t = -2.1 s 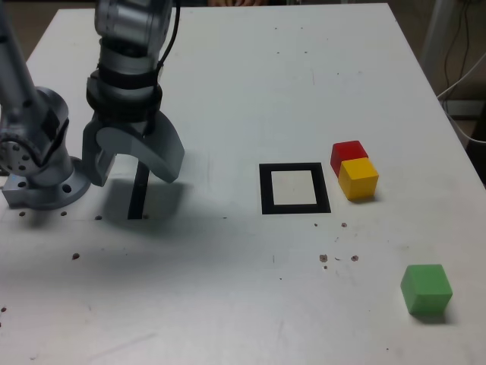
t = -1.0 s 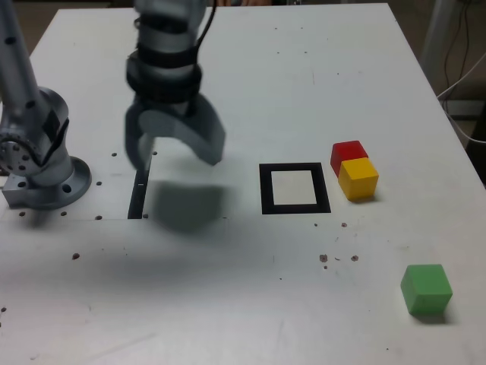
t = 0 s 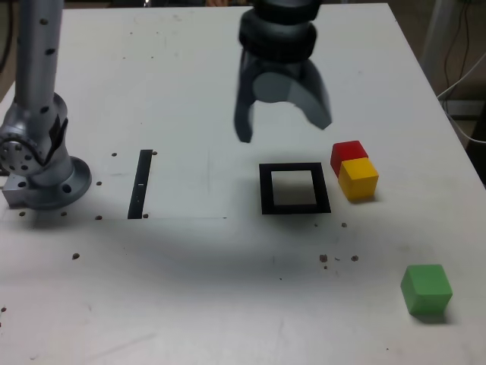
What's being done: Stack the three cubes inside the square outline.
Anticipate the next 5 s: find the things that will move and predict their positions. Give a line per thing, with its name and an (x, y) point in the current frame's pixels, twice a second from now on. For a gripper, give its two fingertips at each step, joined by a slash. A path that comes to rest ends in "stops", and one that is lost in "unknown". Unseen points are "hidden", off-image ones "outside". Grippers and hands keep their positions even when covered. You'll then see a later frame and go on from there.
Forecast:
red cube: (349, 160) (349, 160) (349, 160) (349, 160) (345, 161) (336, 160) (312, 155) (291, 153) (284, 166) (290, 176) (291, 180)
gripper: (320, 143)/(251, 132) (369, 134)/(303, 126) (378, 158)/(318, 148) (356, 168)/(323, 162) (341, 162)/(323, 158) (339, 162)/(321, 158) (326, 154)/(308, 150) (290, 154)/(272, 149) (290, 166)/(270, 162) (297, 176)/(278, 172) (329, 185)/(275, 173)

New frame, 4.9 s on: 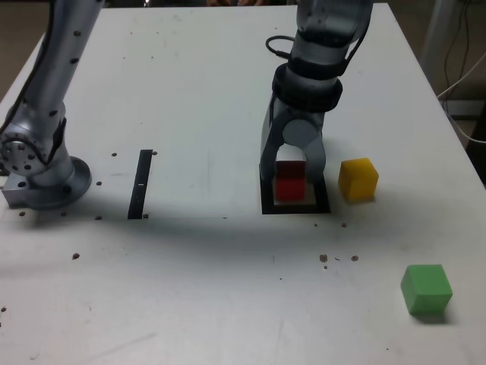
yellow cube: (358, 179) (358, 179) (358, 179) (358, 179) (358, 179) (358, 179) (358, 179) (358, 179) (358, 178) (355, 179) (329, 157)
gripper: (316, 184)/(277, 175) (332, 186)/(270, 172) (324, 160)/(262, 148) (360, 127)/(294, 117) (398, 146)/(328, 136) (401, 167)/(333, 155) (398, 186)/(335, 173) (377, 199)/(337, 190) (358, 194)/(339, 190) (359, 193)/(340, 189) (348, 165)/(328, 161)

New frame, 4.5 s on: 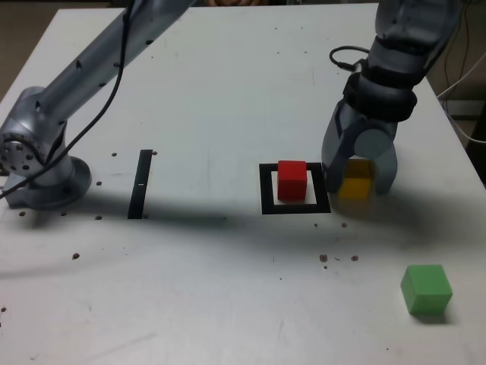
yellow cube: (355, 179) (329, 157) (304, 136) (300, 145) (296, 154) (294, 160) stops
gripper: (359, 193)/(340, 189) (348, 165)/(328, 161) (310, 152)/(289, 148) (297, 169)/(277, 164) (336, 180)/(278, 167) (339, 181)/(273, 165) (337, 145)/(268, 134) (385, 150)/(307, 136) (435, 202)/(348, 188) (448, 247)/(359, 235) (463, 280)/(375, 267)

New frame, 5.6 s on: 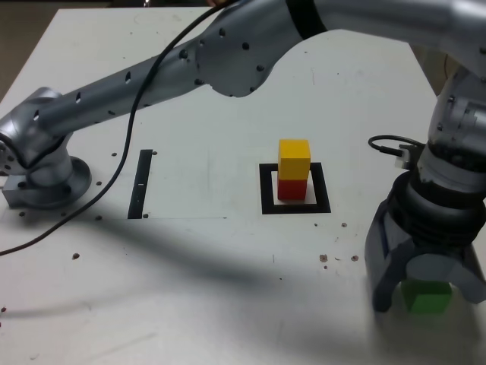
green cube: (426, 290) (422, 289) (416, 287) (409, 278) (388, 240) (355, 181) (320, 134) (292, 109) (277, 104) (274, 109) (290, 124)
gripper: (459, 311)/(384, 298) (417, 303)/(389, 298) (417, 301)/(391, 297) (415, 300)/(390, 295) (395, 262)/(370, 256) (366, 197)/(340, 192) (329, 151)/(305, 146) (299, 124)/(275, 120) (281, 120)/(259, 116) (283, 127)/(261, 123) (297, 139)/(276, 135)

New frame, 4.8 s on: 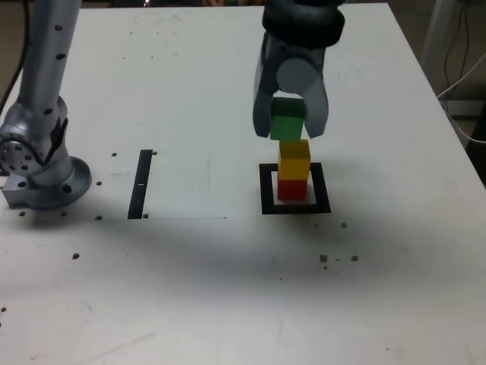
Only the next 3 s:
green cube: (287, 119) (295, 130) (298, 138) stops
gripper: (295, 136)/(273, 132) (301, 146)/(280, 143) (346, 154)/(279, 143) (345, 156)/(276, 144) (336, 111)/(260, 106) (291, 110)/(215, 103) (228, 132)/(156, 123)

